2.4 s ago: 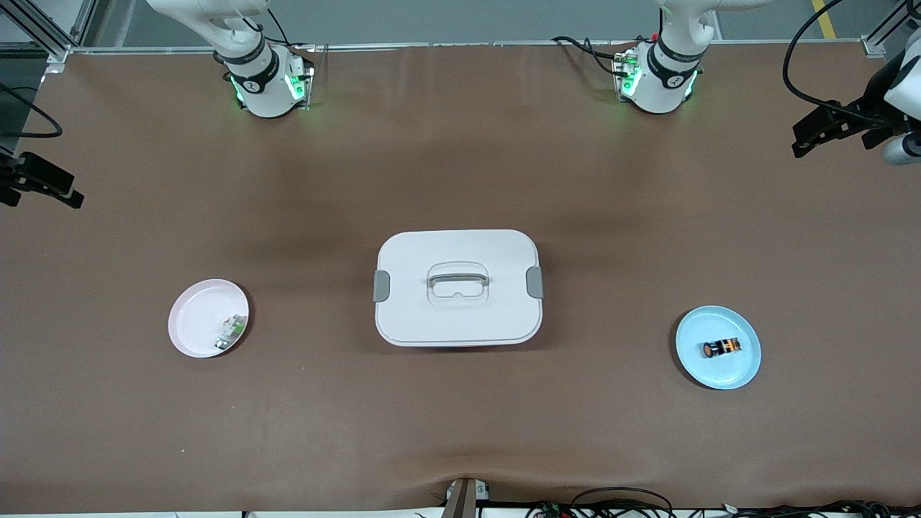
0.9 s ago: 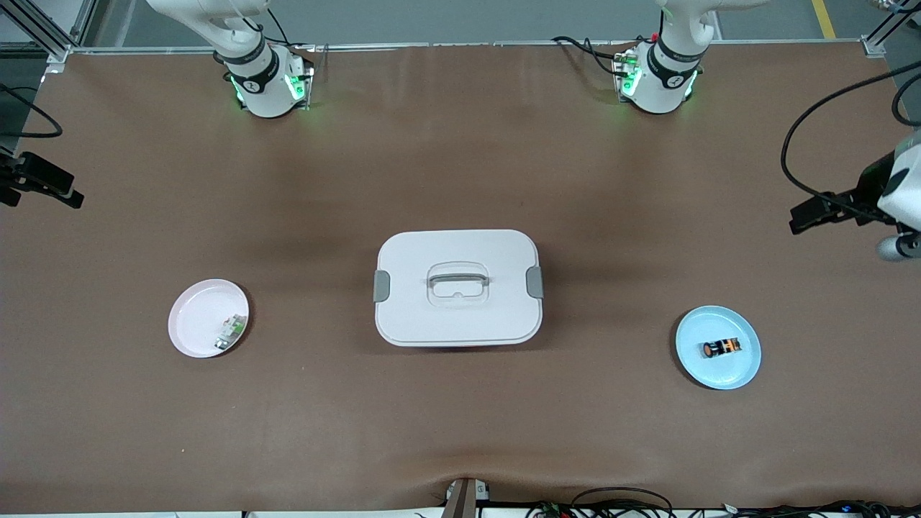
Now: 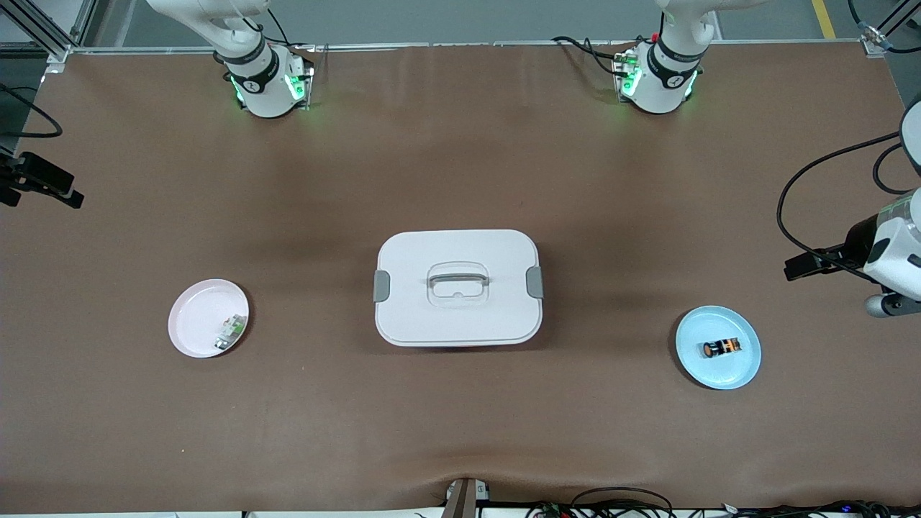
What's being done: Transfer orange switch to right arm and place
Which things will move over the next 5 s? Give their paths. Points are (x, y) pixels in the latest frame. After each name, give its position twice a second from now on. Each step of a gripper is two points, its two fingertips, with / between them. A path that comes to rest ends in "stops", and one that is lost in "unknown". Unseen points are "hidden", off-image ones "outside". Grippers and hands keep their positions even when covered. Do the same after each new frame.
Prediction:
orange and black switch: (721, 347) (721, 347) (721, 347) (721, 347) (721, 347) (721, 347) (721, 347) (717, 347) (715, 339) (701, 330) (672, 320)
robot's left gripper: (790, 276)/(844, 267) (776, 296)/(824, 286) (752, 312)/(795, 303) (729, 330)/(769, 322) (717, 341)/(755, 334) (710, 350)/(747, 344) (707, 350)/(741, 344) (703, 352)/(731, 347) (703, 345)/(731, 340) (690, 335)/(719, 329) (663, 327)/(691, 316)

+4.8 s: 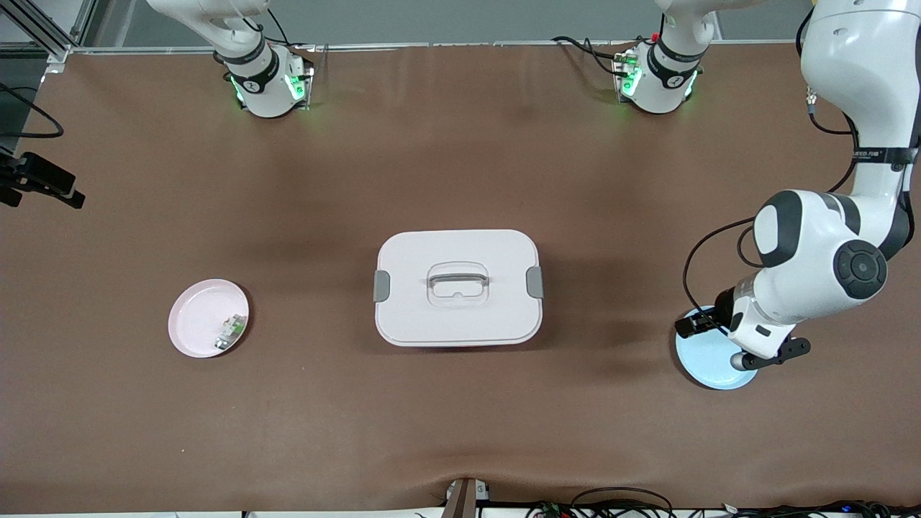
orange and black switch: (694, 325) (647, 314) (600, 302) (551, 275) (515, 258) (486, 248) (468, 246) (452, 236) (443, 230) (440, 228) (435, 222)
robot's left gripper: (680, 330)/(708, 321) (631, 323)/(657, 309) (586, 314)/(607, 294) (533, 289)/(551, 262) (490, 269)/(507, 240) (468, 262)/(486, 233) (456, 261)/(473, 233) (441, 255)/(455, 225) (433, 248)/(444, 216) (429, 244)/(440, 211) (424, 237)/(436, 205)
robot's right gripper: (21, 201)/(80, 203) (27, 203)/(85, 204) (96, 208)/(148, 202) (168, 207)/(209, 199) (245, 208)/(280, 198) (322, 191)/(354, 185) (369, 191)/(394, 188) (405, 192)/(431, 191) (414, 199)/(441, 200) (413, 204)/(440, 206) (417, 211)/(444, 213)

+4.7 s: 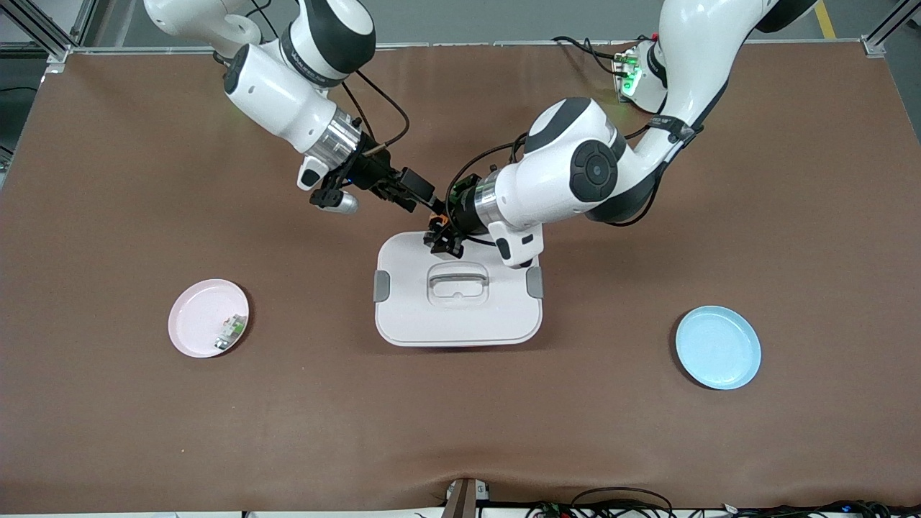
orange and black switch: (439, 226) (433, 220) (430, 216) (430, 216) (430, 216) (420, 215) (395, 216) (299, 224) (207, 244) (161, 272) (159, 292)
robot's left gripper: (428, 242)/(440, 210) (422, 235)/(434, 203) (419, 231)/(431, 199) (419, 230)/(431, 199) (419, 230)/(431, 199) (416, 233)/(433, 191) (439, 243)/(455, 198) (500, 269)/(517, 226) (588, 304)/(614, 265) (705, 300)/(745, 270) (783, 258)/(837, 235)
robot's right gripper: (415, 208)/(441, 211) (418, 213)/(446, 215) (421, 216)/(446, 217) (429, 219)/(442, 220) (429, 220)/(442, 220) (431, 217)/(445, 217) (402, 216)/(418, 213) (298, 222)/(318, 213) (196, 251)/(215, 235) (148, 282)/(163, 263) (146, 310)/(155, 291)

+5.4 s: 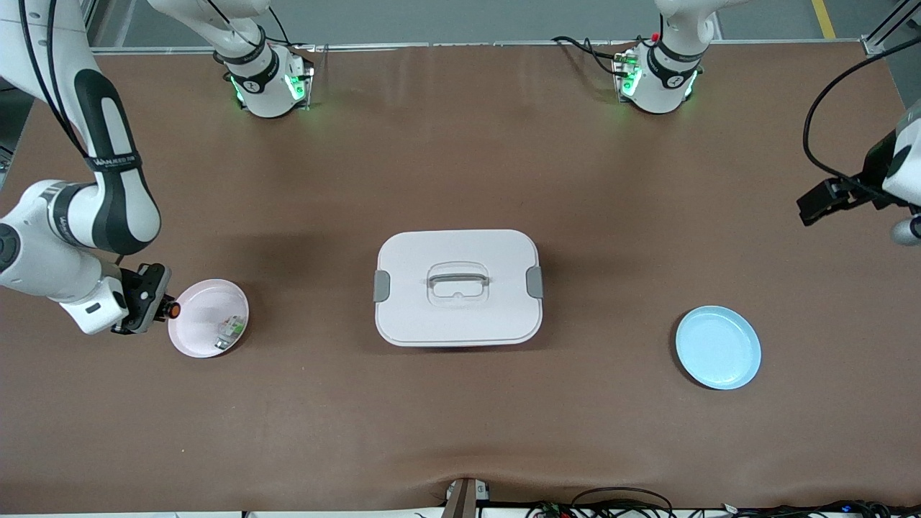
orange and black switch: (166, 307) (176, 309) (186, 311) (194, 314) stops
robot's left gripper: (806, 220)/(871, 205) (811, 185)/(874, 172) (809, 180)/(873, 168) (811, 180)/(875, 169) (818, 179)/(882, 168) (815, 179)/(878, 168) (807, 179)/(870, 169) (800, 178)/(864, 170) stops
robot's right gripper: (159, 318)/(167, 300) (172, 319)/(179, 301) (182, 321)/(188, 304) (189, 324)/(195, 307) (194, 324)/(200, 307) (196, 324)/(201, 307) (189, 334)/(201, 300) (182, 337)/(194, 299) (165, 334)/(185, 297) (155, 322)/(188, 295) (149, 314)/(189, 304)

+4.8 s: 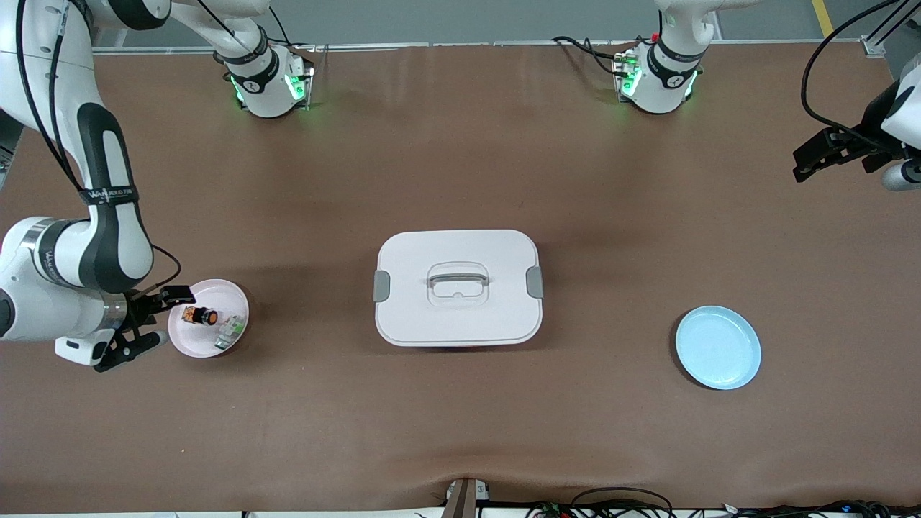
robot's right gripper: (153, 318)/(190, 299) (134, 316)/(176, 312) (124, 320)/(166, 318) (123, 280)/(168, 283) (93, 250)/(141, 253) (65, 216)/(117, 219) (23, 216)/(82, 219) (23, 227)/(82, 229) stops

